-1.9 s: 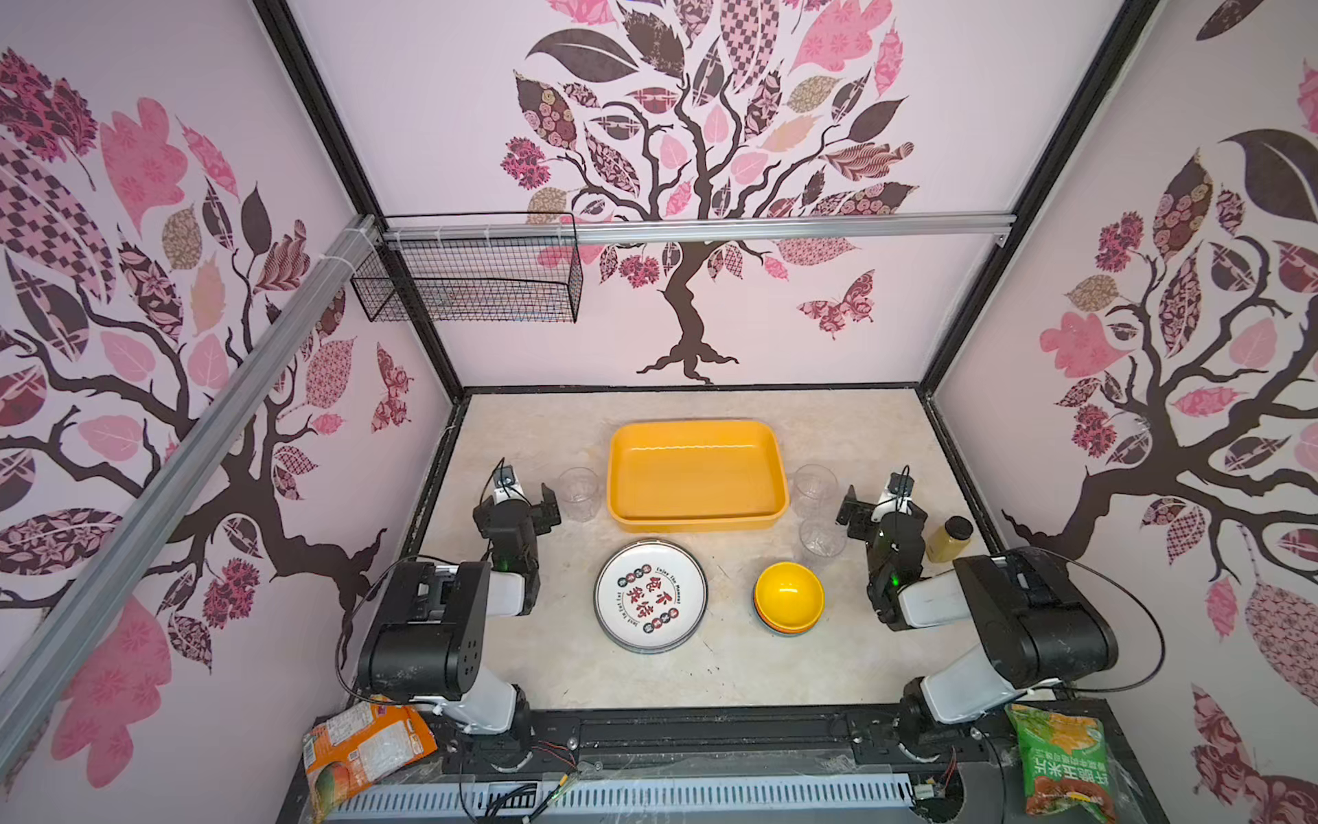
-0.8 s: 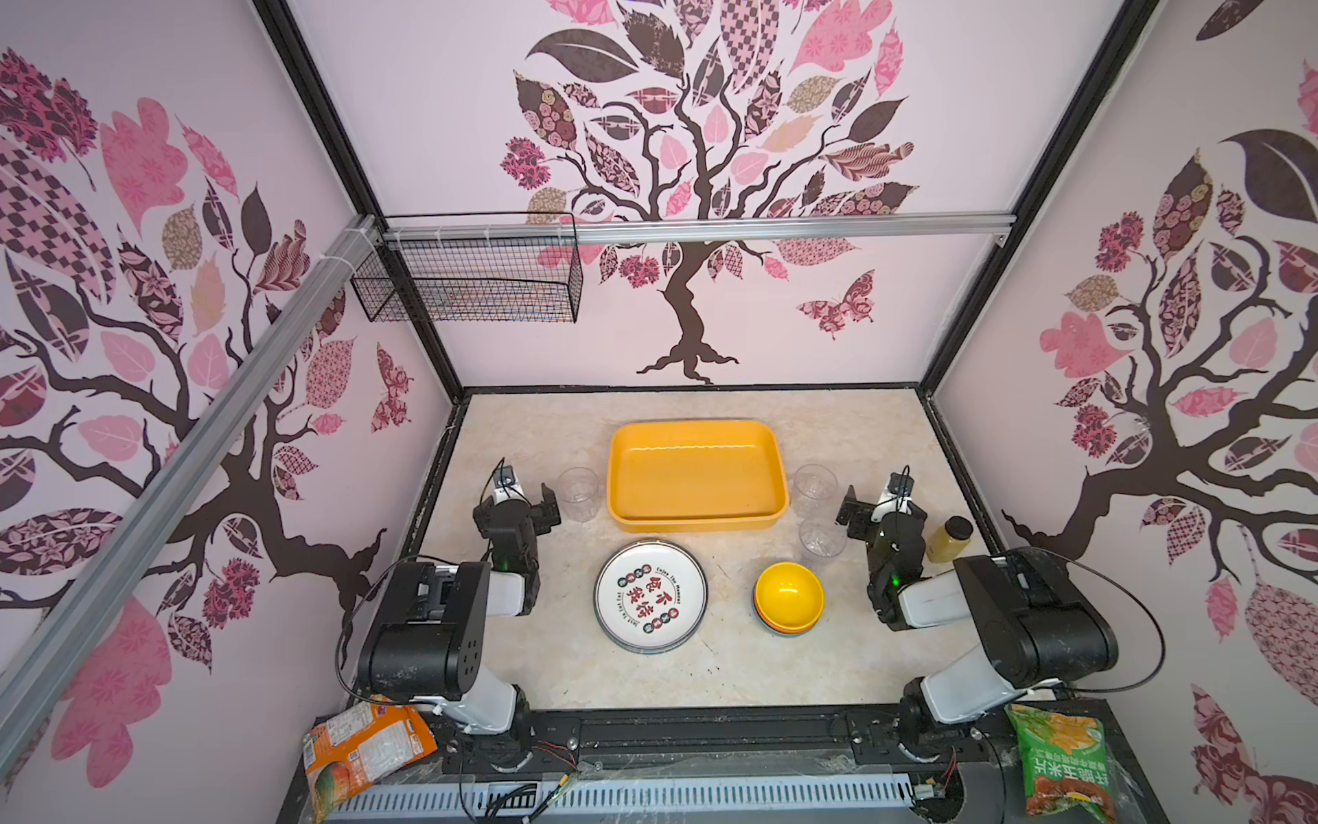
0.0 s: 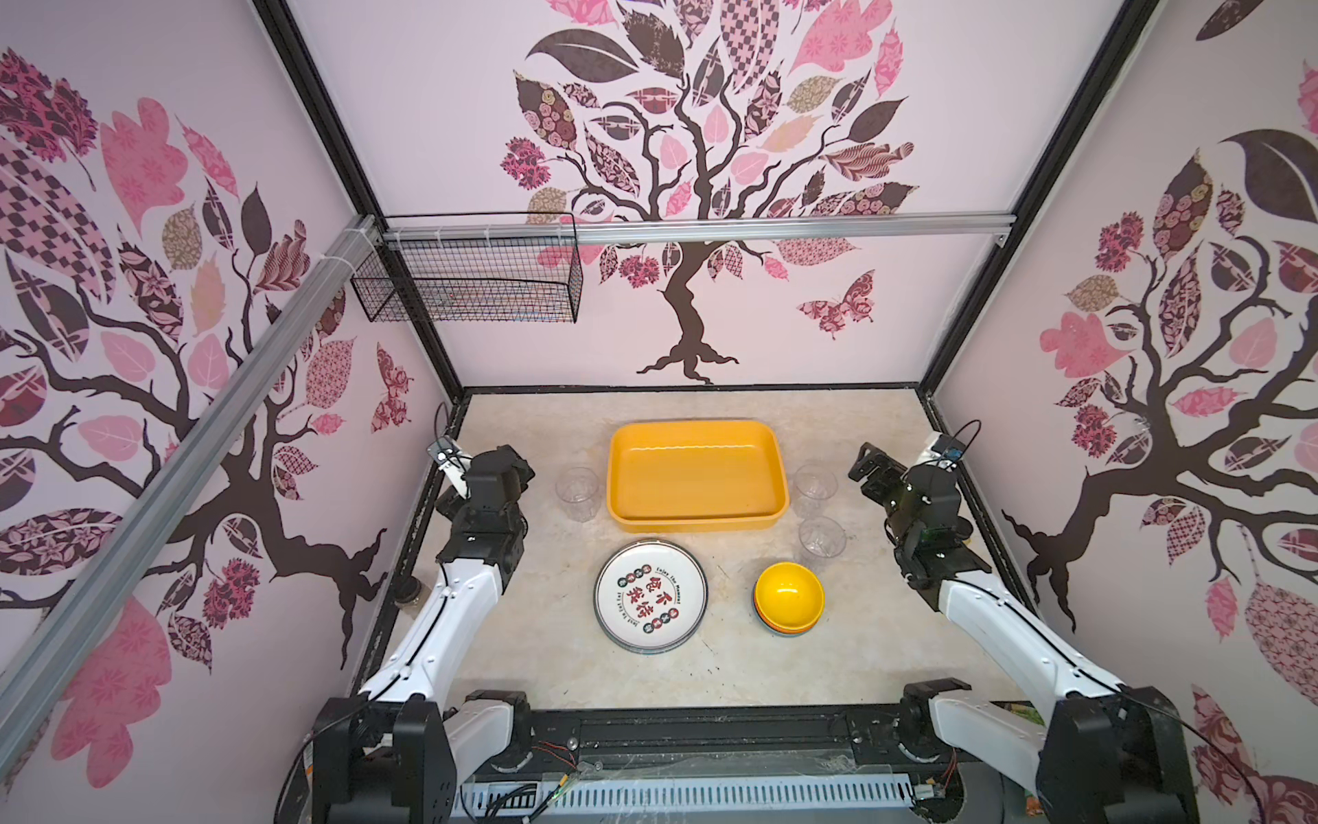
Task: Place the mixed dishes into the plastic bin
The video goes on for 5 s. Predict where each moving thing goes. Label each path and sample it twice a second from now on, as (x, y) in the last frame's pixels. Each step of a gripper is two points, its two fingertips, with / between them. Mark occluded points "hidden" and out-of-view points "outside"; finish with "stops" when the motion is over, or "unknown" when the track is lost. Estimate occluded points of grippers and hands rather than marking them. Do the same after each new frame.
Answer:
robot's left gripper: (454, 486)/(499, 450) (536, 520)/(557, 503) (576, 602)/(600, 579) (582, 621)/(604, 596) (589, 619)/(609, 595) (591, 616)/(608, 596) (592, 614)/(608, 596) (588, 618)/(606, 598) (583, 622)/(598, 603) (584, 622)/(593, 611) (589, 612)/(592, 608)
robot's right gripper: (865, 445)/(906, 471) (787, 466)/(804, 473) (703, 543)/(724, 540) (703, 562)/(724, 559) (688, 569)/(708, 565) (684, 572)/(702, 568) (686, 573)/(699, 570) (685, 577)/(694, 574) stops

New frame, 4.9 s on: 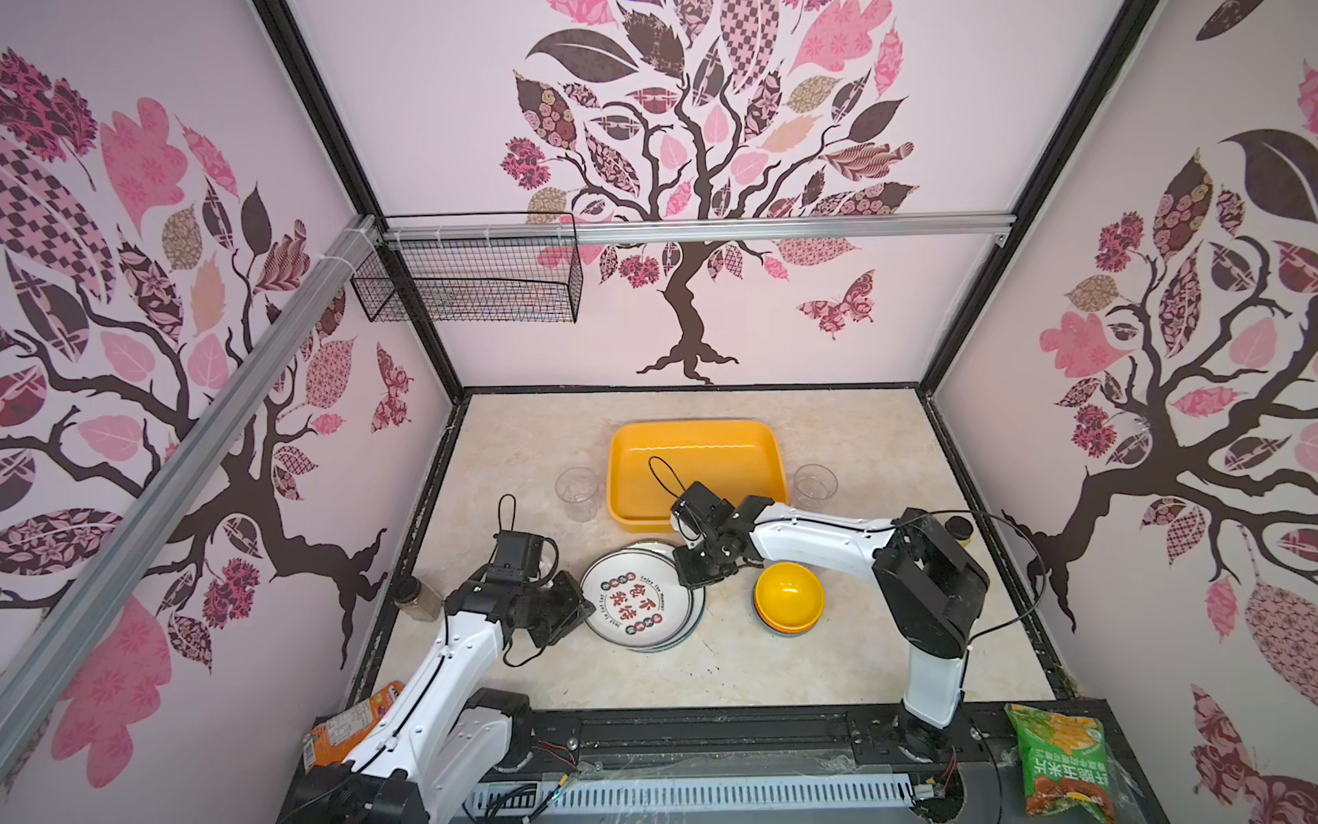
white plate with red characters: (634, 595) (638, 585) (644, 569) (652, 542) (663, 525) (669, 515) (680, 499) (680, 485) (671, 477) stops
robot's left gripper: (589, 613)/(592, 609) (587, 606)/(589, 604) (598, 588)/(600, 586) (604, 554)/(606, 552) (622, 543)/(623, 541) (625, 532)/(627, 530) (610, 532)/(624, 517) (587, 550)/(608, 531) (582, 565)/(604, 546) (578, 570)/(600, 550) (576, 578)/(597, 557)
robot's right gripper: (679, 584)/(686, 582) (671, 568)/(686, 564) (699, 534)/(717, 534) (709, 522)/(725, 527) (705, 510)/(717, 516) (713, 505)/(715, 505) (726, 496)/(727, 496) (721, 479)/(722, 480) (709, 471)/(711, 472) stops

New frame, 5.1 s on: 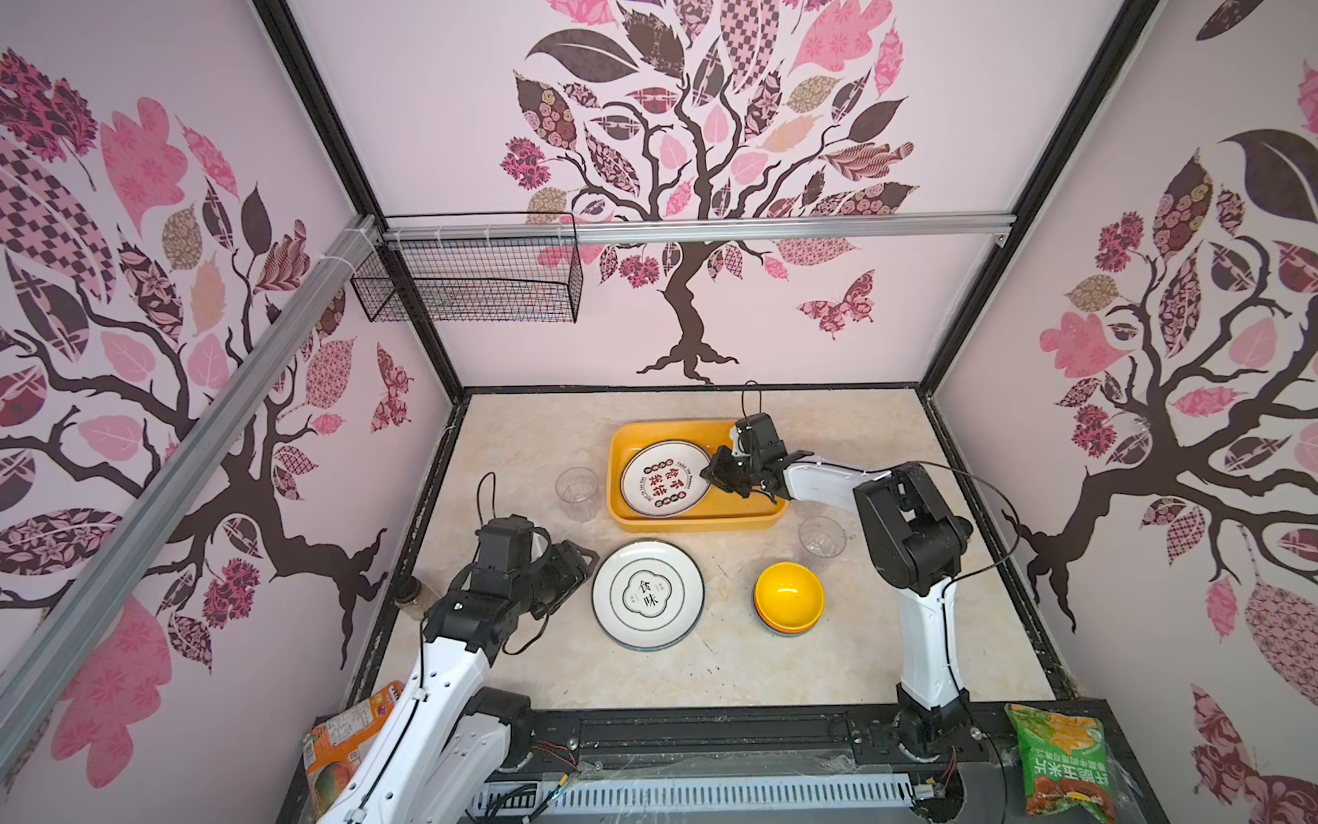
robot's left gripper: (576, 578)/(597, 557) (576, 581)/(597, 560) (575, 586)/(596, 565) (574, 601)/(597, 581) (581, 609)/(604, 591) stops
robot's right gripper: (702, 473)/(704, 474) (704, 474)/(713, 480) (717, 461)/(731, 467) (712, 484)/(729, 486) (702, 542)/(722, 539) (692, 562)/(712, 558) (685, 572)/(706, 567) (684, 576)/(702, 571) (682, 577)/(697, 573) (680, 579)/(694, 575) (675, 581)/(688, 578)

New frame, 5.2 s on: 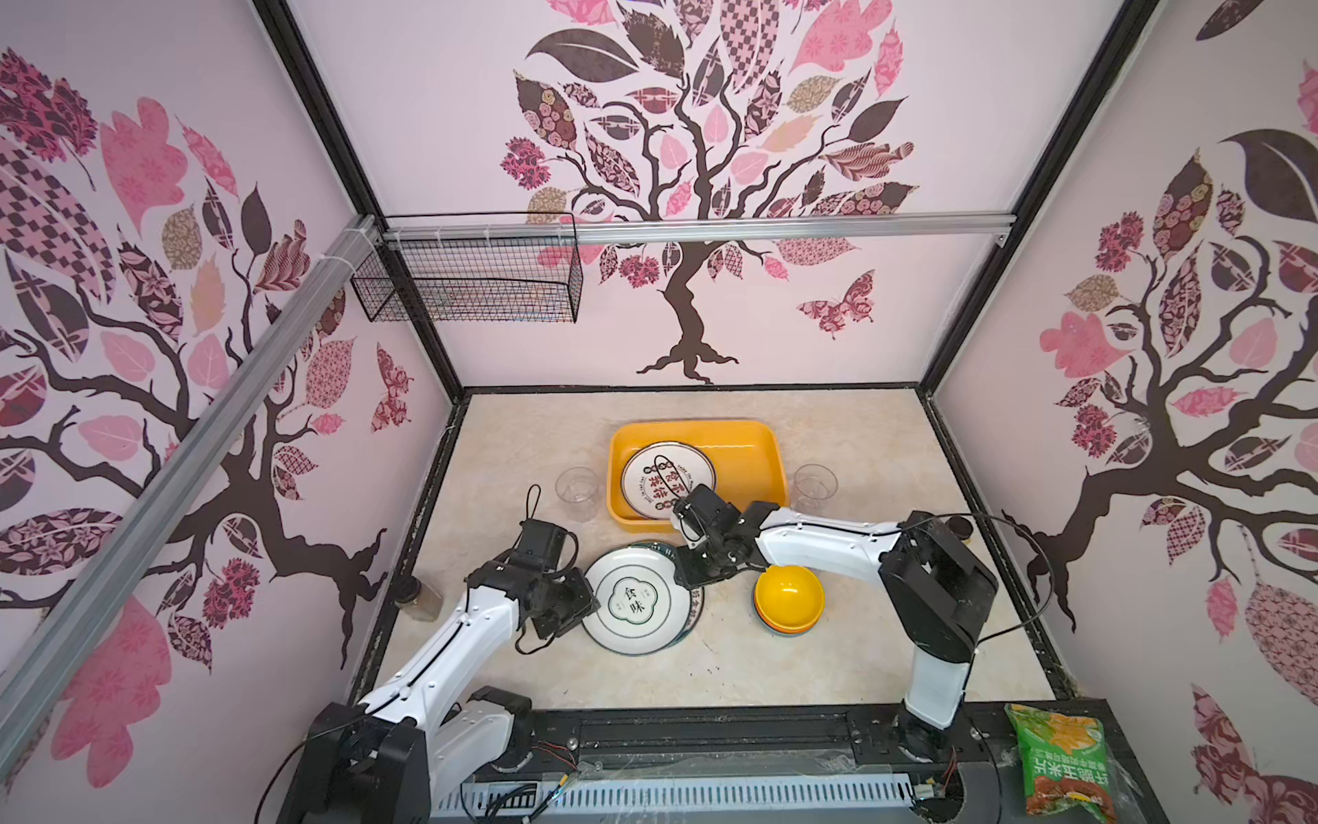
white plate with black flower outline: (634, 599) (637, 597) (643, 582) (651, 560) (658, 538) (666, 522) (667, 511) (680, 501) (685, 488) (687, 474) (683, 472)
robot's left gripper: (583, 617)/(599, 605) (585, 617)/(591, 613) (588, 603)/(590, 601) (592, 585)/(594, 583) (604, 553)/(605, 552) (616, 538)/(618, 537) (618, 531)/(619, 530) (611, 532)/(622, 520) (596, 541)/(616, 522) (592, 554)/(615, 534) (592, 561)/(615, 540)
robot's right gripper: (674, 582)/(686, 579) (674, 586)/(685, 584) (675, 586)/(689, 583) (676, 538)/(694, 535) (707, 524)/(727, 526) (707, 515)/(721, 519) (711, 513)/(714, 514) (722, 498)/(724, 499) (740, 490)/(742, 491) (730, 473)/(732, 475) (719, 472)/(721, 473)

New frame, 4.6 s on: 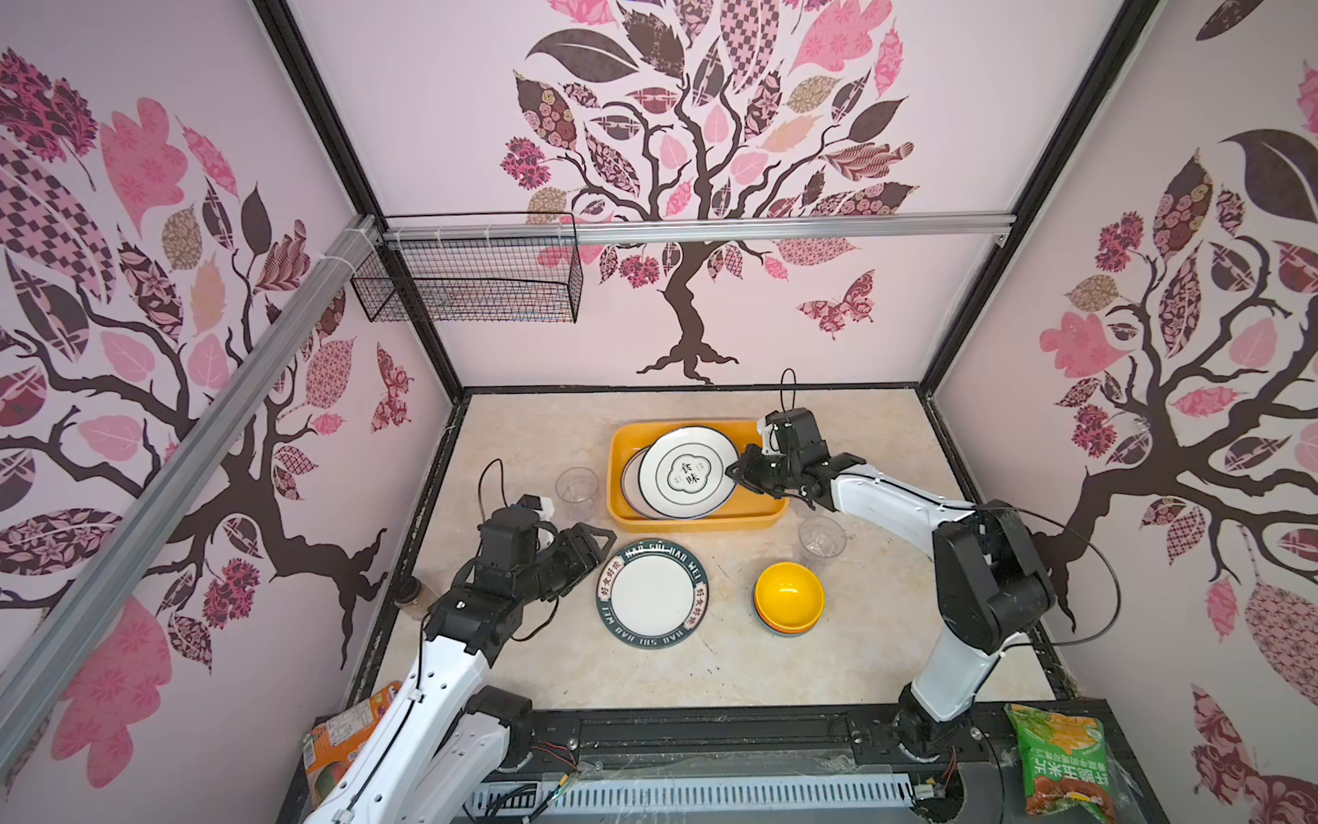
robot's left gripper: (592, 557)/(615, 537) (592, 561)/(615, 541) (591, 564)/(614, 544) (591, 566)/(613, 545) (590, 568)/(612, 547) (590, 568)/(611, 546) (586, 574)/(607, 552) (582, 585)/(605, 563) (578, 602)/(603, 580) (585, 610)/(609, 592) (591, 613)/(613, 597)
robot's right gripper: (727, 471)/(729, 472) (717, 470)/(719, 471) (714, 474)/(716, 475) (710, 471)/(712, 472) (707, 471)/(710, 473) (709, 470)/(717, 476) (708, 469)/(717, 474) (714, 478)/(725, 483) (726, 472)/(737, 476) (697, 526)/(713, 525) (687, 552)/(706, 549)

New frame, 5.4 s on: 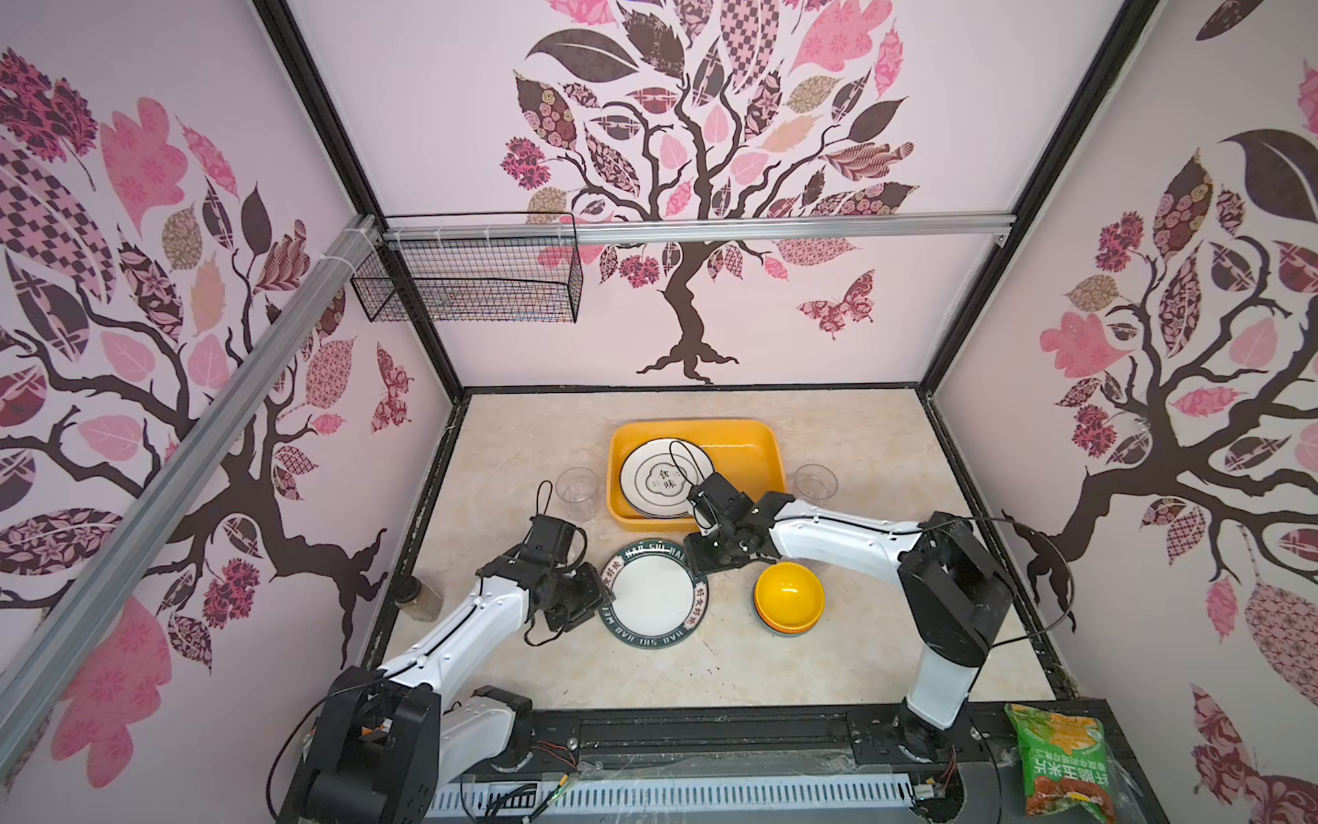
white plate with dark green lettered rim: (653, 593) (653, 593) (650, 593) (649, 593) (644, 593) (640, 594) (640, 595) (640, 592) (642, 580) (650, 558) (657, 536)
robot's left gripper: (593, 613)/(614, 598) (595, 612)/(614, 598) (597, 611)/(613, 599) (597, 612)/(611, 602) (596, 612)/(610, 602) (596, 609)/(610, 600) (595, 611)/(604, 604) (601, 603)/(604, 600) (599, 598)/(601, 596) (605, 581)/(607, 580) (617, 553)/(619, 552)
robot's right gripper: (684, 566)/(704, 562) (686, 573)/(702, 569) (689, 571)/(700, 568) (694, 570)/(699, 568) (691, 569)/(692, 569) (684, 578)/(691, 576) (681, 579)/(687, 577) (680, 579)/(689, 576) (676, 561)/(688, 557) (697, 538)/(713, 537) (705, 528)/(721, 531)

